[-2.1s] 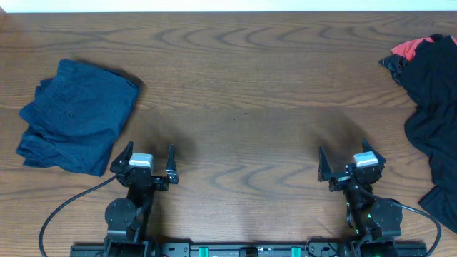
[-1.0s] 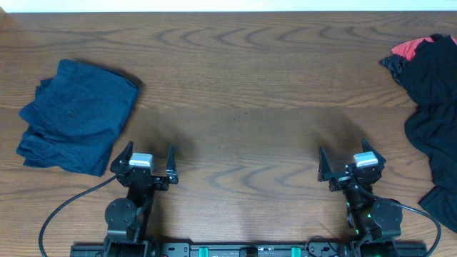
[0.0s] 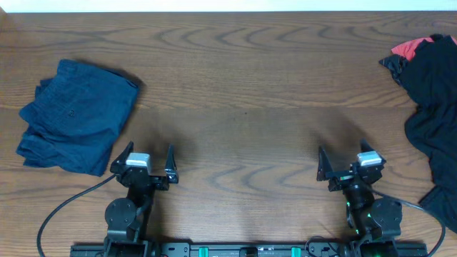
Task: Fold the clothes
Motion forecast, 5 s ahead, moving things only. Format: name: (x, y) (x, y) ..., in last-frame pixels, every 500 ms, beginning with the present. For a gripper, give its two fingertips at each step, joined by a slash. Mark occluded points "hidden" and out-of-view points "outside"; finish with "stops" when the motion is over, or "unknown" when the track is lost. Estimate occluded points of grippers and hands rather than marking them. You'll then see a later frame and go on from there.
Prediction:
black T-shirt with white logo: (438, 118) (438, 118) (438, 118) (438, 118) (438, 118) (438, 118) (438, 117) (437, 106) (424, 107) (386, 106) (353, 105)
robot's left gripper: (134, 144)/(172, 148) (143, 146)/(178, 148) (145, 143)/(179, 143) (145, 143)/(179, 143) (145, 144)/(179, 144) (145, 144)/(179, 144) (145, 143)/(179, 143) (145, 143)/(179, 143) (144, 143)/(179, 143) (145, 143)/(179, 143) (144, 138)/(179, 138)
robot's right gripper: (322, 148)/(359, 141) (334, 148)/(372, 153) (361, 159)/(396, 180) (405, 179)/(424, 210) (417, 194)/(427, 223) (433, 203)/(434, 220) (432, 210)/(432, 210) outside (382, 99)/(382, 99) (261, 101)/(261, 101) (251, 95)/(281, 91)

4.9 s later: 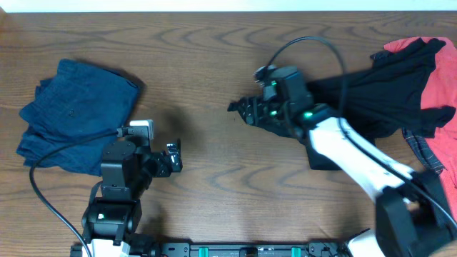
black T-shirt with white logo: (353, 104) (353, 106) (353, 106) (353, 106) (347, 105) (310, 103) (255, 99) (243, 99) stops
robot's left gripper: (144, 141)/(179, 141) (162, 125)/(193, 123) (231, 127)/(254, 123) (270, 129)/(293, 124) (277, 126)/(278, 126) (204, 86)/(205, 86) (188, 129)/(213, 117) (234, 138)/(260, 132) (243, 130)/(256, 123) (243, 134)/(247, 131) (244, 129)/(244, 129)
robot's right gripper: (239, 104)/(261, 100) (350, 96)/(386, 109) (376, 115)/(412, 135) (376, 116)/(413, 135) (376, 116)/(413, 136) (376, 116)/(413, 136) (376, 116)/(412, 136) (373, 119)/(409, 138) stops

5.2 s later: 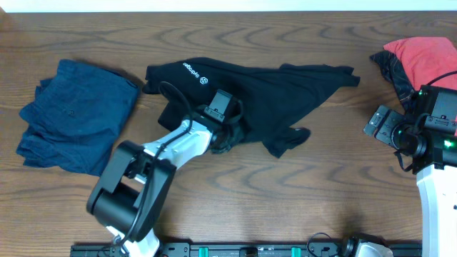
black T-shirt with white logo: (243, 100) (231, 115) (224, 123) (225, 121) (229, 114) (230, 116) stops
robot's left gripper: (238, 140)/(239, 139) (175, 160)/(175, 159) (158, 154)/(159, 154) (158, 154)/(159, 154) (158, 154)/(159, 154) (157, 143)/(158, 142) stops
robot's right gripper: (373, 119)/(409, 138) (364, 121)/(398, 139) (332, 121)/(362, 134) (296, 111)/(311, 111) (330, 75)/(339, 78) (343, 104)/(376, 117) (319, 127)/(348, 138) (311, 126)/(336, 138) (326, 128)/(347, 144) (329, 123)/(341, 133) (335, 133)/(335, 133)

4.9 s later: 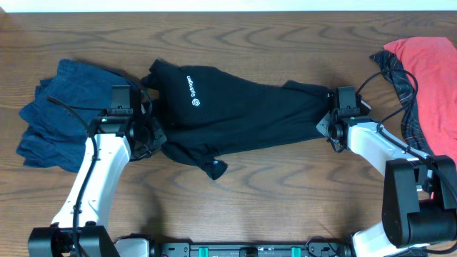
black T-shirt with white logo: (230, 116) (239, 122) (253, 126) (253, 126) (253, 126) (253, 126) (253, 126) (253, 126) (252, 122) (267, 128) (286, 140)
robot's left gripper: (157, 142)/(158, 142) (157, 128)/(158, 128) (150, 139)/(176, 127) (173, 141)/(194, 136) (185, 139)/(202, 140) (180, 145)/(208, 149) (197, 141)/(214, 146) (203, 138)/(204, 139) (196, 144)/(196, 144) (179, 114)/(180, 114) (173, 117)/(174, 117)
robot's right gripper: (334, 131)/(334, 131) (358, 163)/(358, 163) (367, 169)/(367, 169) (367, 169)/(367, 169) (367, 169)/(367, 169) (367, 168)/(367, 168) (367, 168)/(367, 168) (367, 168)/(367, 168) (367, 168)/(367, 168) (399, 123)/(399, 123) (429, 120)/(429, 120)

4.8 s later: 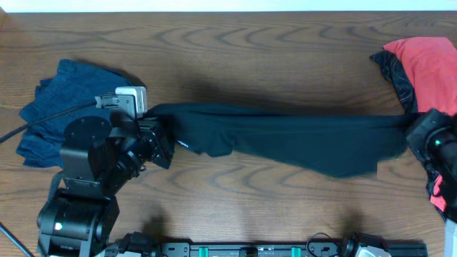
black T-shirt with white logo: (286, 137) (286, 144) (284, 148) (282, 146) (282, 146) (282, 146) (281, 145) (278, 139) (278, 133) (280, 127) (280, 71)
robot's left gripper: (170, 114)/(171, 114) (184, 122)/(185, 121) (200, 114)/(201, 114) (199, 116)/(215, 113) (209, 123)/(223, 121) (219, 124)/(220, 124) (216, 107)/(217, 107) (201, 85)/(202, 85) (162, 89)/(163, 89) (187, 72)/(188, 72) (191, 6)/(192, 6)
robot's right gripper: (430, 119)/(430, 119) (415, 122)/(415, 122) (399, 127)/(399, 127) (399, 126)/(399, 126) (399, 126)/(399, 126) (399, 126)/(399, 126) (400, 126)/(400, 126) (399, 124)/(399, 124) (441, 101)/(441, 101) (408, 81)/(408, 81) (387, 12)/(387, 12)

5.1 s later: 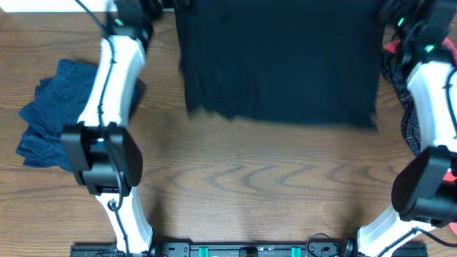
black T-shirt with white logo: (280, 57) (268, 1) (265, 84) (270, 120) (270, 120) (273, 106) (273, 104) stops
robot's left gripper: outside outside (176, 111)/(176, 111) (186, 190)/(187, 190) (185, 180)/(185, 180) (190, 129)/(190, 129) (192, 120)/(193, 120) (188, 115)/(189, 115) (185, 105)/(192, 104) (171, 113)/(194, 107) (172, 124)/(182, 121)
robot's right gripper: outside (423, 3)/(423, 3) (394, 126)/(394, 126) (388, 171)/(388, 171) (389, 172)/(389, 172) (389, 143)/(389, 143) (388, 128)/(388, 128) (375, 122)/(375, 122) (378, 117)/(378, 117) (372, 117)/(385, 126) (376, 126)/(379, 129)

